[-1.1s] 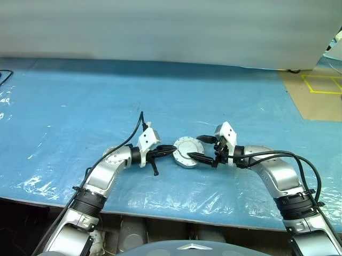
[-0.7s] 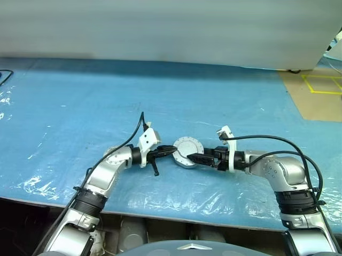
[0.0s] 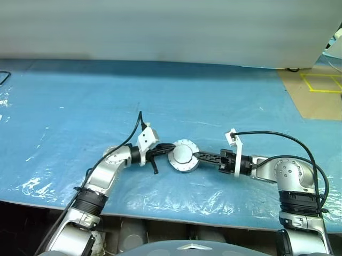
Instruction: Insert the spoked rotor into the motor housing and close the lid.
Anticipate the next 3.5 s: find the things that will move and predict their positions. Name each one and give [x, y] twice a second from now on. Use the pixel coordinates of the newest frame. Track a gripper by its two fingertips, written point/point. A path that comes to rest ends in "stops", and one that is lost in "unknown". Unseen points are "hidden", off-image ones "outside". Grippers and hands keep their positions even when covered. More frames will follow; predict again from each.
round silver motor housing: [184, 156] [182, 124] [172, 117] [164, 126] [168, 129] [145, 109] [94, 119] [88, 122]
left gripper: [176, 146]/[174, 148] [156, 126]/[154, 130] [167, 119]/[164, 126] [167, 114]/[162, 122] [169, 116]/[166, 124] [141, 97]/[141, 107] [87, 109]/[90, 119] [67, 110]/[79, 131]
right gripper: [192, 154]/[193, 157] [190, 124]/[191, 130] [181, 119]/[183, 125] [174, 127]/[176, 132] [175, 120]/[177, 128] [180, 107]/[180, 114] [177, 107]/[177, 113] [174, 112]/[175, 117]

